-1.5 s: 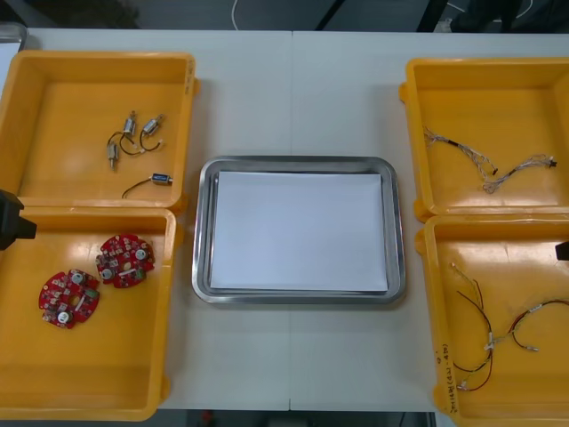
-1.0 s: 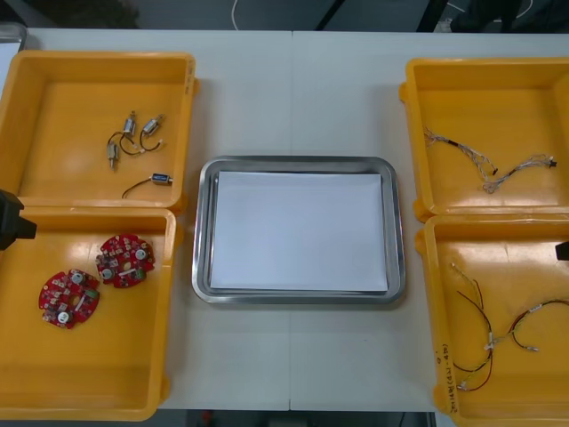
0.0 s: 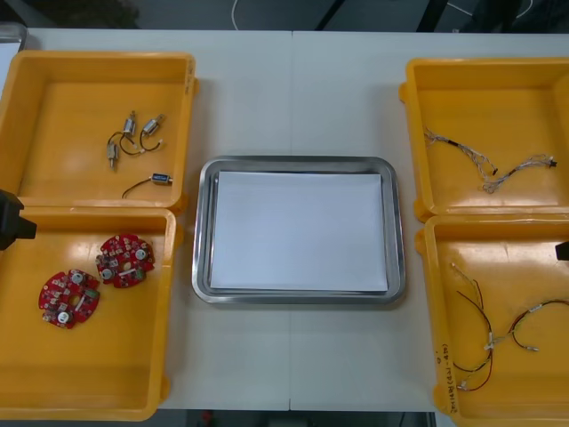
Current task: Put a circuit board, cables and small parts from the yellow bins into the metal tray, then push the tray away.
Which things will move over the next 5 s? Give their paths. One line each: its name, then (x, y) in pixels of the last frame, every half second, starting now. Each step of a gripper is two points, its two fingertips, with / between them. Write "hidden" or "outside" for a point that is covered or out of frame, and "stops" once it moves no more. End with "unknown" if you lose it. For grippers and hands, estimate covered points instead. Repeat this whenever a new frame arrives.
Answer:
robot's left gripper: (31, 233)/outside (31, 233)/outside (31, 233)/outside (31, 233)/outside (31, 233)/outside (30, 241)/outside (29, 273)/outside (39, 286)/(8, 277) (61, 300)/(32, 289) (71, 311)/(43, 300) (81, 320)/(54, 309)
robot's right gripper: (557, 254)/outside (557, 254)/outside (557, 254)/outside (557, 254)/outside (557, 254)/outside (557, 254)/outside outside outside (566, 303)/outside (562, 296)/outside (541, 291)/outside

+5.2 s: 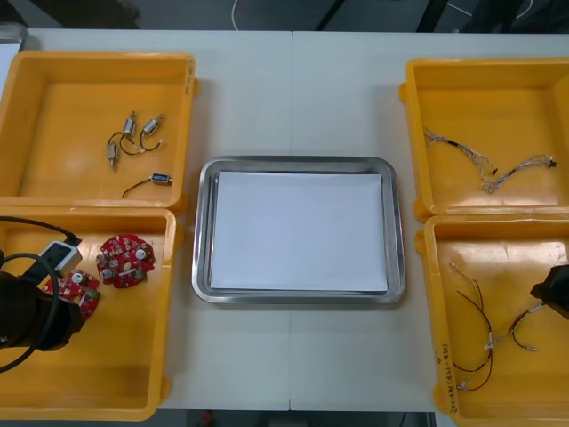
round red circuit board: (68, 299) (68, 299) (70, 300) (73, 301) (75, 301) (40, 294) (23, 264) (73, 225) (145, 215) (210, 222) (239, 239)
red, black and yellow cable: (531, 318) (531, 318) (531, 317) (532, 317) (533, 316) (551, 318) (566, 325) (567, 319) hidden hidden (567, 216)
robot's left gripper: (79, 324)/(53, 313) (79, 326)/(53, 315) (86, 330)/(60, 319) (84, 325)/(67, 318) (79, 323)/(71, 320) (46, 321)/(37, 318) (17, 301)/(7, 297) (66, 245)/(58, 240) (140, 233)/(132, 227) (205, 250)/(198, 243) (236, 264)/(230, 257)
robot's right gripper: (534, 293)/(562, 313) (521, 300)/(547, 320) (515, 304)/(539, 326) (512, 304)/(536, 327) (524, 315)/(525, 316) (536, 319)/(537, 319) outside outside outside outside outside

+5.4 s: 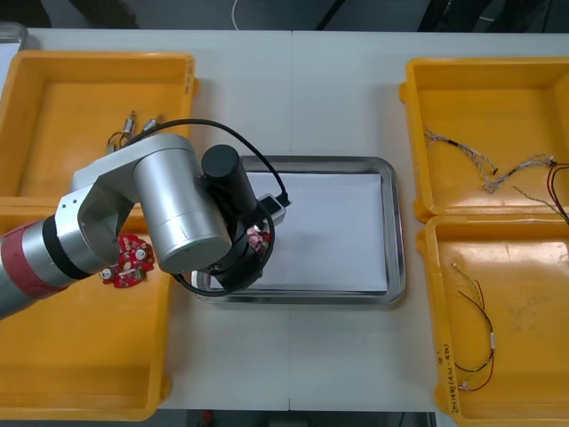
red, black and yellow cable: (565, 218) (565, 216) (566, 214) (567, 214) (553, 213) (506, 210) (448, 210) (392, 213) (367, 226) (357, 238) (353, 238)
robot's left gripper: (243, 269)/(237, 262) (243, 275)/(238, 268) (246, 279)/(234, 264) (245, 280)/(227, 259) (213, 236)/(189, 217) (184, 175)/(155, 162) (137, 157)/(105, 150) (125, 136)/(94, 135) (116, 139)/(88, 141) (113, 145)/(86, 146) (125, 160)/(99, 159)
robot's right gripper: outside outside outside outside outside (515, 222)/(515, 222) (459, 227)/(459, 226) (406, 224)/(406, 224) (370, 228)/(370, 227) (369, 243)/(369, 242) (368, 240)/(369, 239)

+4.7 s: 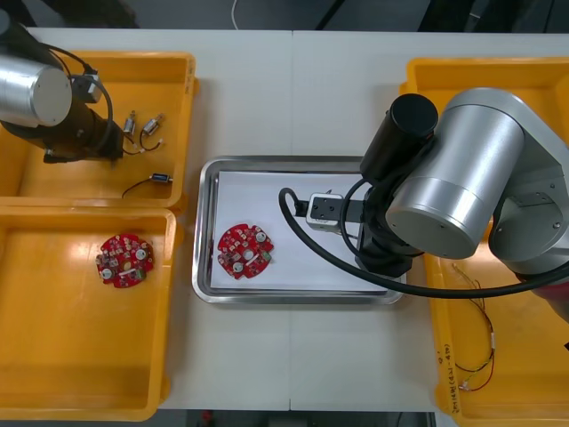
red, black and yellow cable: (357, 238) (350, 238) (344, 241) (338, 244) (336, 250) (339, 259) (333, 260) stops
small silver solenoid with wire: (113, 150) hidden hidden hidden (97, 147) (93, 144) (96, 140) (109, 138) (126, 139) (151, 146) hidden
robot's left gripper: (121, 155)/(95, 154) (124, 160)/(98, 158) (112, 156)/(105, 156) (112, 157)/(105, 157) (103, 154)/(95, 154) (100, 153)/(92, 152) (105, 148)/(96, 145) (124, 145)/(115, 142) (130, 145)/(121, 142) (168, 160)/(160, 158) (224, 187)/(216, 185)
robot's right gripper: (370, 243)/(370, 242) (362, 239)/(362, 238) (354, 247)/(354, 247) (349, 250)/(350, 249) (348, 270)/(353, 242) (355, 279)/(359, 250) (350, 278)/(353, 248) (344, 259)/(350, 229) (365, 199)/(377, 168) (441, 147)/(461, 117) (511, 122)/(541, 102)

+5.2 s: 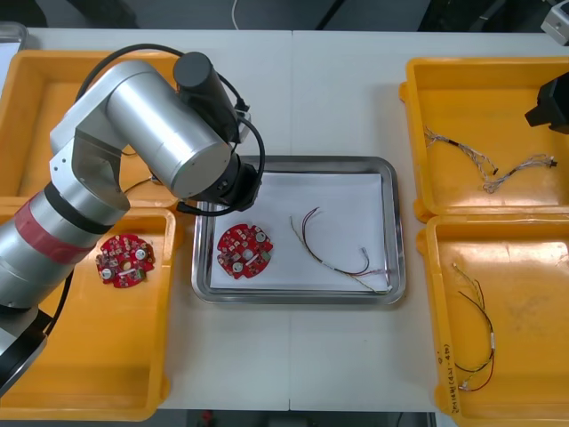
robot's left gripper: (236, 195)/(229, 193) (244, 202)/(237, 200) (248, 202)/(230, 197) (245, 199)/(218, 191) (213, 172)/(183, 168) (183, 150)/(154, 142) (158, 134)/(133, 123) (156, 125)/(131, 117) (153, 128)/(129, 121) (142, 129)/(118, 124) (142, 132)/(119, 125)
robot's right gripper: (529, 121)/(561, 105) (565, 117)/outside (566, 124)/outside (546, 140)/outside (542, 128)/(563, 150) (529, 141)/(548, 163) (513, 146)/(529, 168) (503, 157)/(518, 179) (498, 165)/(511, 187) (490, 170)/(503, 192) (491, 170)/(504, 192)

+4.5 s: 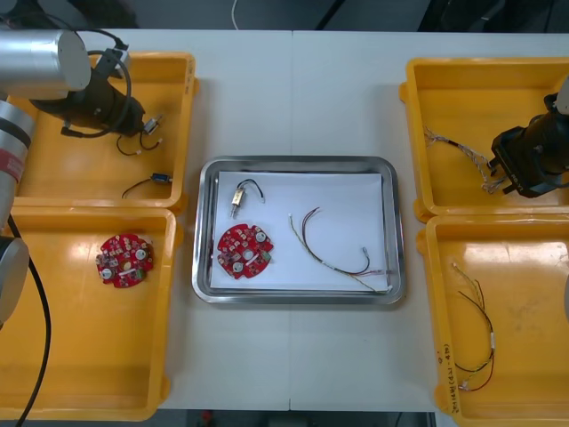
small silver solenoid with wire: (128, 130) (126, 130) (125, 130) (118, 130) (99, 123) (97, 122) (101, 122) (112, 125) (123, 125) stops
white twisted cable: (518, 170) (518, 170) (518, 170) (516, 170) (526, 164) (535, 138) (544, 106) (530, 78) (467, 87) (414, 143) (369, 161)
robot's left gripper: (142, 129)/(118, 124) (142, 132)/(119, 125) (137, 127)/(128, 125) (131, 126)/(125, 124) (108, 121)/(102, 118) (102, 114)/(96, 111) (107, 117)/(100, 114) (124, 122)/(117, 120) (135, 122)/(128, 119) stops
robot's right gripper: (490, 170)/(503, 192) (491, 170)/(504, 192) (495, 168)/(509, 190) (502, 181)/(502, 181) (514, 174)/(514, 174) (547, 157)/(548, 157) (559, 112)/(560, 112) (527, 90)/(528, 90) (471, 103)/(471, 102) (423, 152)/(423, 152) (380, 169)/(380, 169)

